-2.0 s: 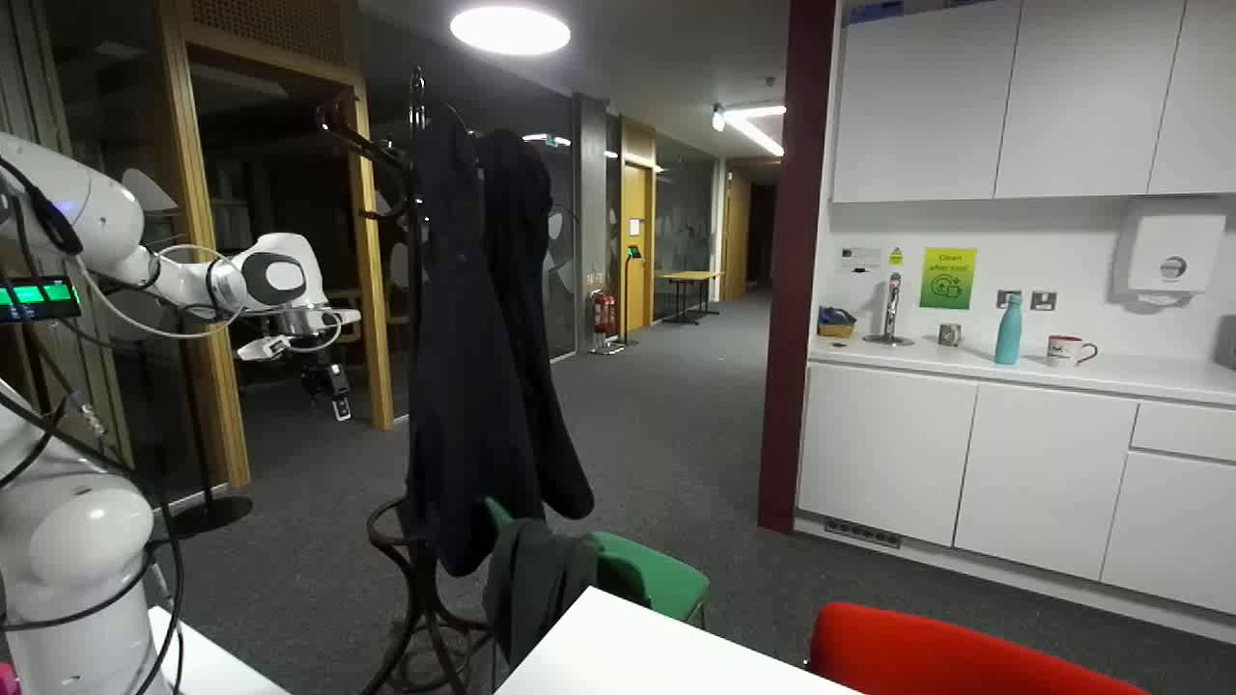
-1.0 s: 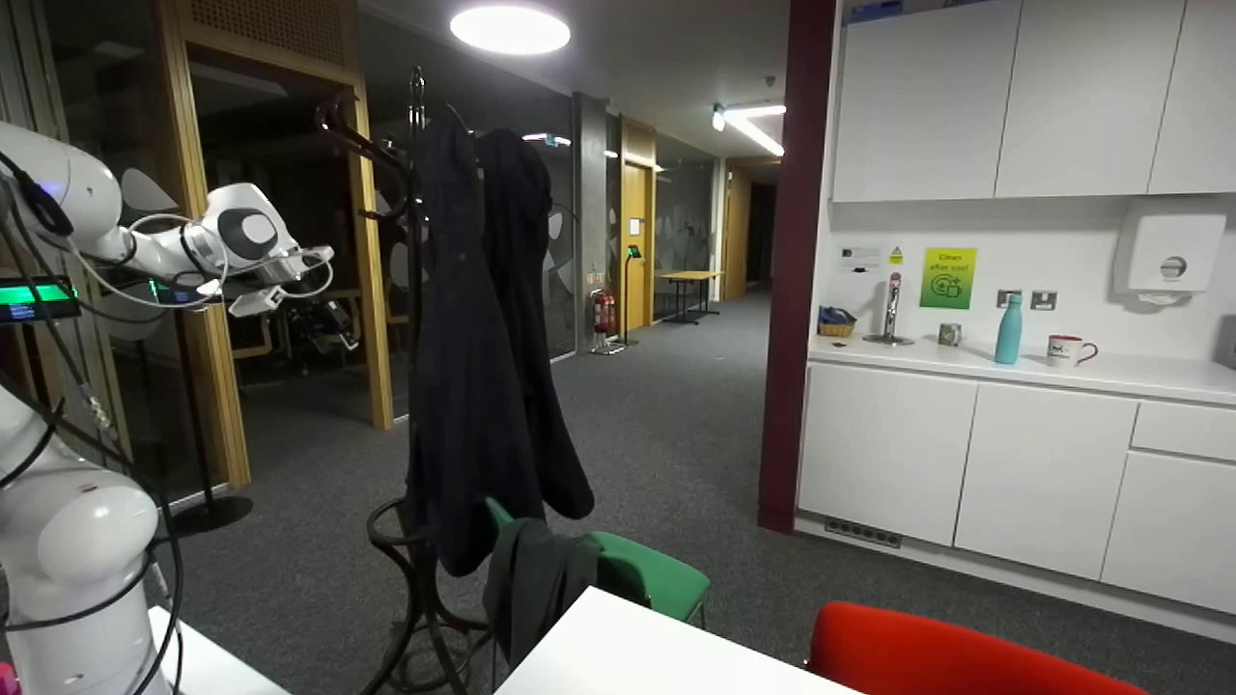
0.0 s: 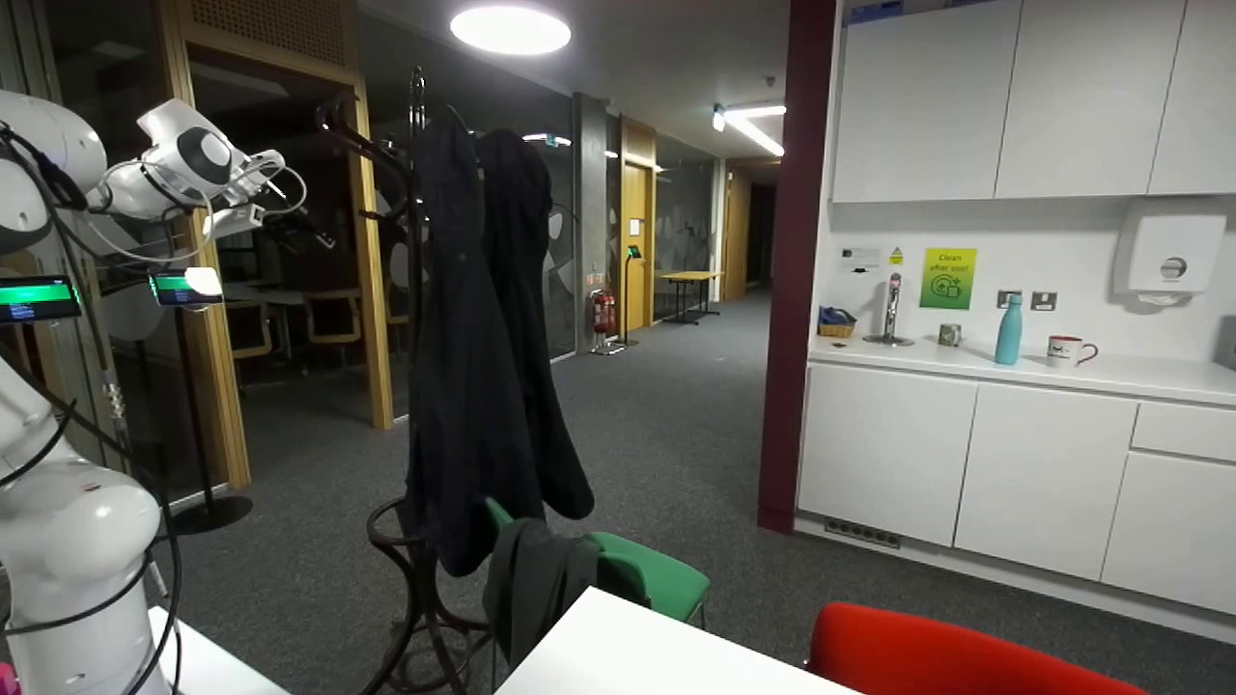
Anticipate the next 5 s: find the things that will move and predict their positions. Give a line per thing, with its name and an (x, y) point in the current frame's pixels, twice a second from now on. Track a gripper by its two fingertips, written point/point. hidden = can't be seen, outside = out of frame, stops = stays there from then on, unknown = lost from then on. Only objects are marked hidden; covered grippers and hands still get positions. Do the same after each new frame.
dark navy jacket: (467, 367) (467, 367) (467, 367) (467, 367) (467, 367) (467, 367) (467, 367) (461, 367) (450, 367) stops
gripper: (334, 244)/(306, 251) (349, 207)/(326, 221) (365, 175)/(347, 191) (363, 147)/(344, 158) (360, 142)/(340, 149) (351, 131)/(330, 139) (351, 128)/(331, 136) (344, 131)/(323, 138) (334, 137)/(311, 143) (329, 152)/(304, 159) (312, 167)/(286, 175)

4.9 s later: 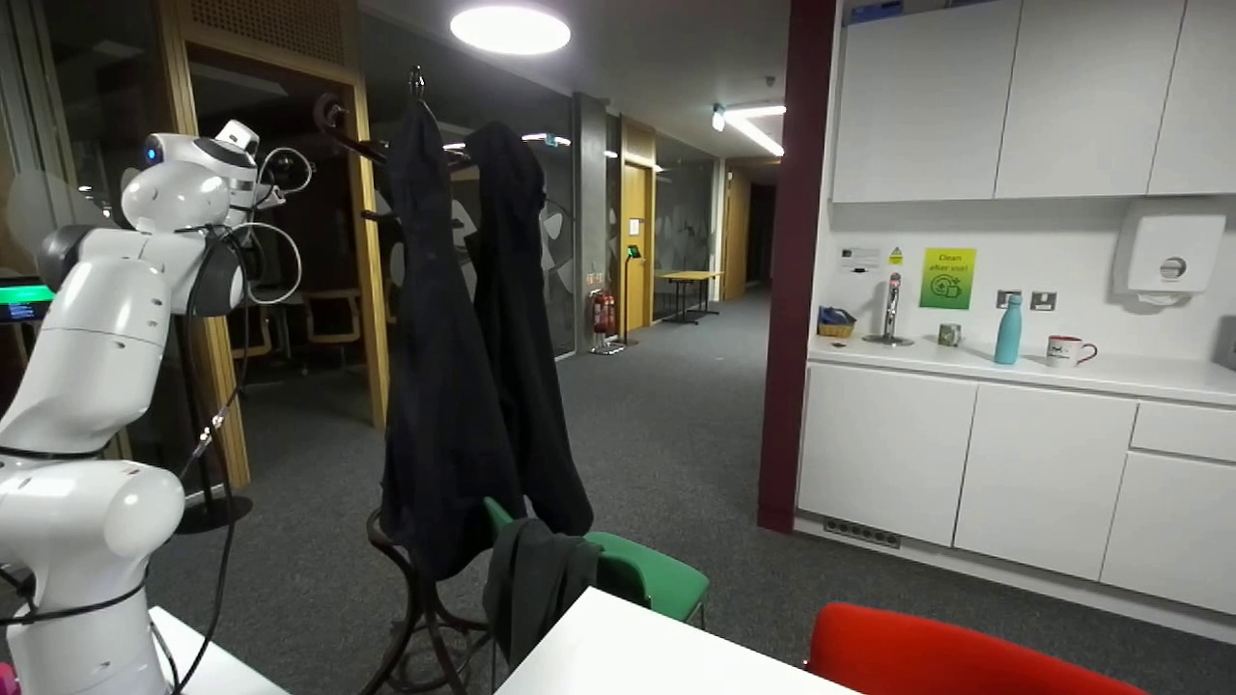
gripper: (314, 167)/(288, 174) (305, 161)/(282, 169) (287, 143)/(267, 153) (285, 131)/(269, 141) (287, 120)/(272, 131) (309, 112)/(297, 123) (327, 117)/(317, 128) stops

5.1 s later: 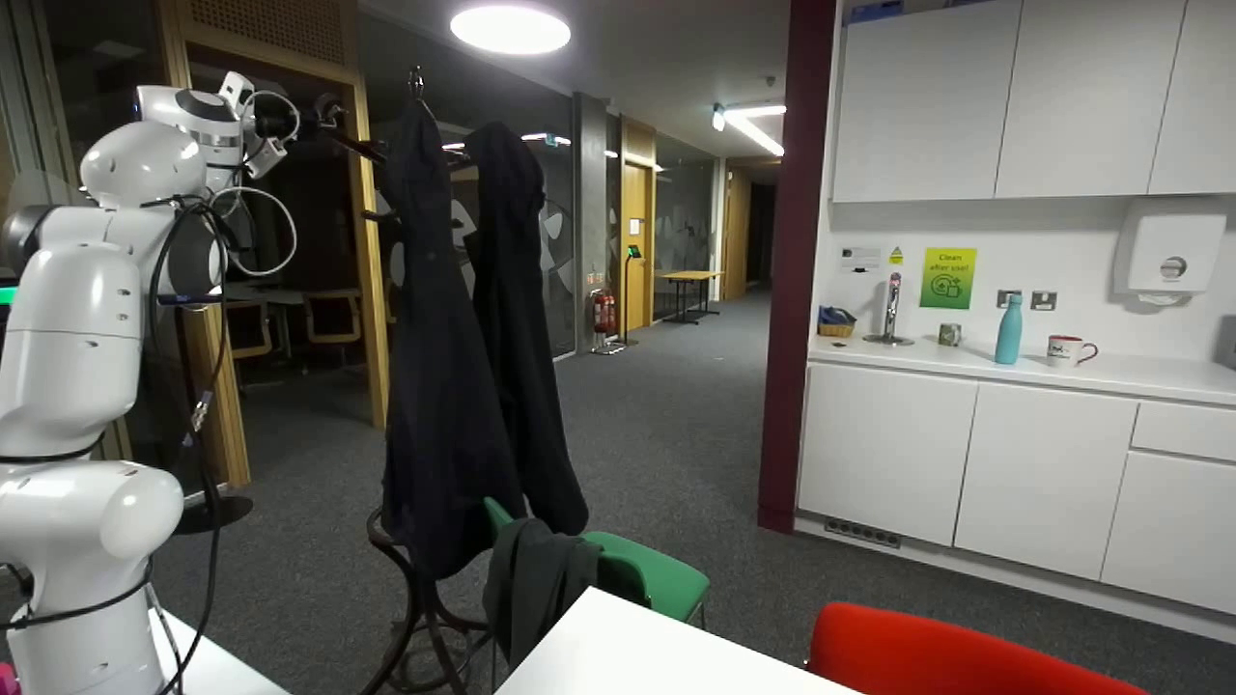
gripper: (335, 123)/(318, 138) (337, 129)/(320, 144) (332, 135)/(314, 150) (333, 131)/(316, 147) (326, 124)/(309, 140) (324, 126)/(307, 141) (320, 130)/(302, 146) (314, 139)/(296, 154) (308, 153)/(288, 169) (298, 167)/(278, 183) (279, 171)/(262, 190)

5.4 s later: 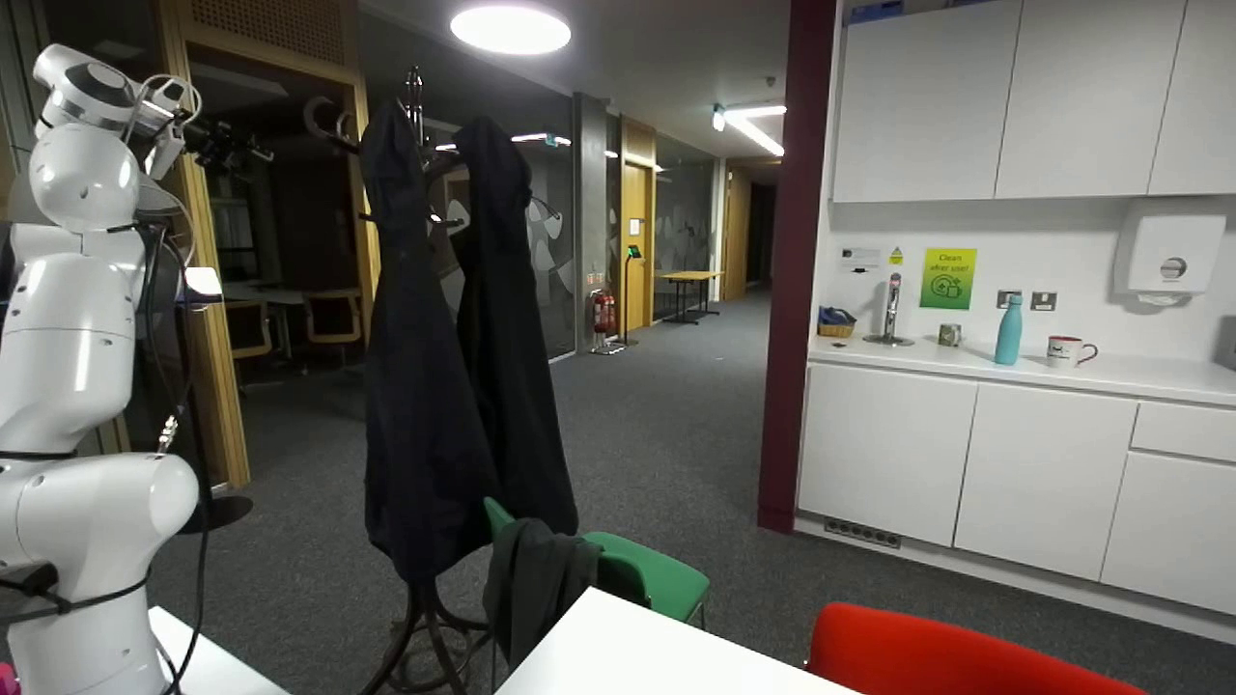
gripper: (274, 157)/(258, 177) (271, 126)/(257, 146) (276, 92)/(267, 112) (295, 64)/(288, 80) (321, 66)/(303, 72) (328, 89)/(305, 84) (326, 94)/(303, 87) (321, 120)/(301, 115) (306, 154)/(287, 152) (317, 142)/(296, 145) (355, 145)/(326, 150)

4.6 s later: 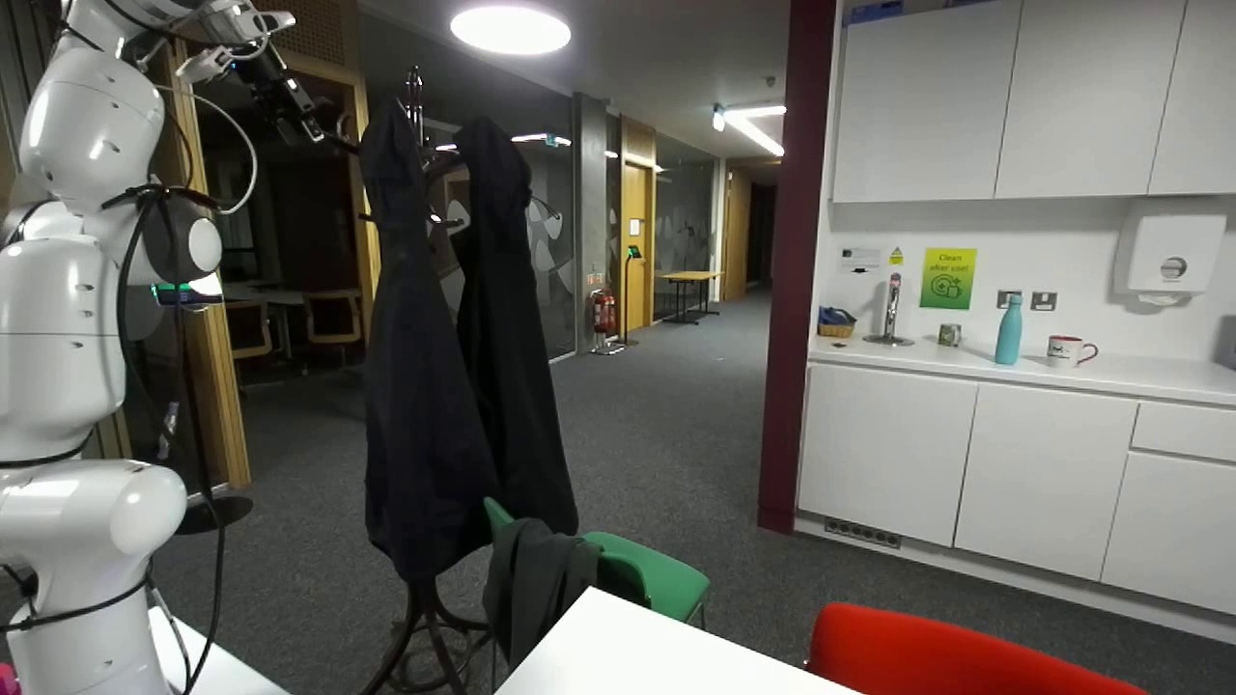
dark navy jacket: (423, 369) (423, 369) (423, 369) (423, 369) (423, 369) (423, 369) (423, 369) (423, 369) (423, 369) (418, 367) (400, 359)
gripper: (322, 141)/(300, 144) (363, 147)/(334, 151) (371, 151)/(342, 155) (387, 130)/(356, 137) (404, 124)/(370, 131) (403, 133)/(367, 136) (403, 125)/(366, 129) (406, 131)/(370, 135) (404, 149)/(381, 151) (390, 146)/(388, 146) (364, 130)/(363, 131)

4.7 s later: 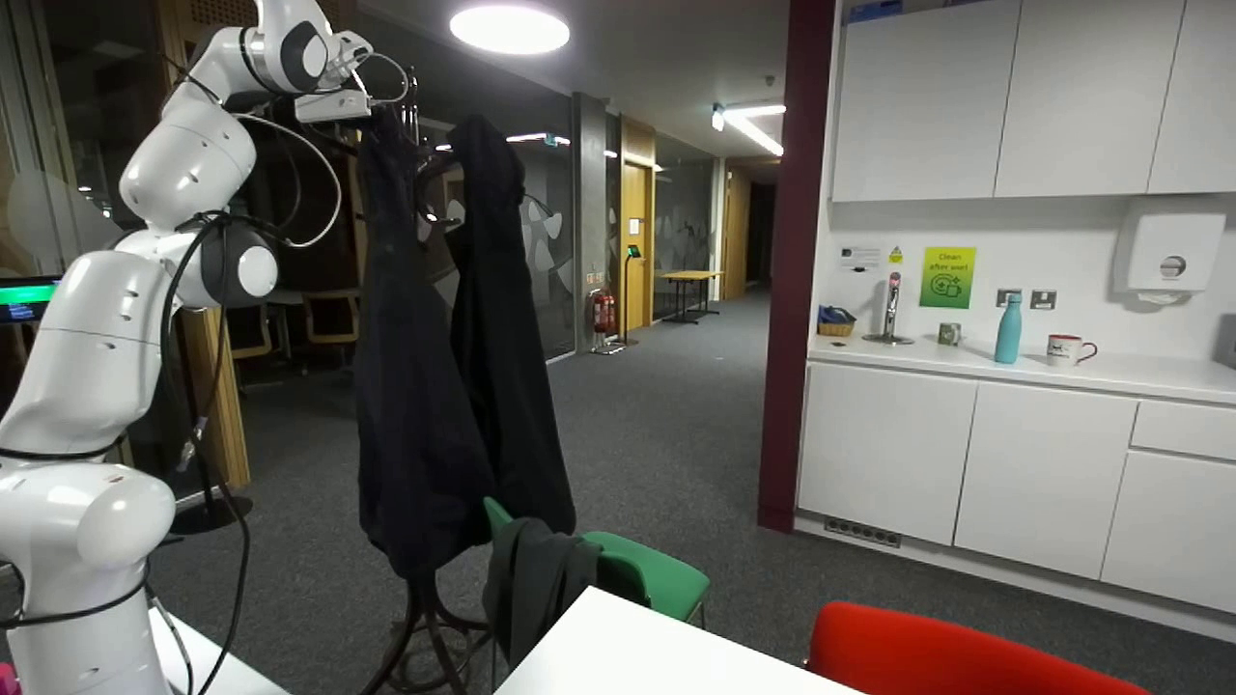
dark navy jacket: (413, 367) (388, 352) (352, 346) (335, 336) (325, 333) (300, 341) (296, 361) (302, 387) (278, 407) (284, 396) (308, 389)
gripper: (380, 141)/(379, 141) (350, 119)/(348, 119) (333, 108)/(332, 108) (316, 95)/(315, 96) (294, 94)/(293, 94) (278, 101)/(277, 101) (276, 111)/(275, 112) (268, 129)/(267, 129) (272, 121)/(271, 121) (279, 104)/(278, 104) (304, 95)/(304, 95)

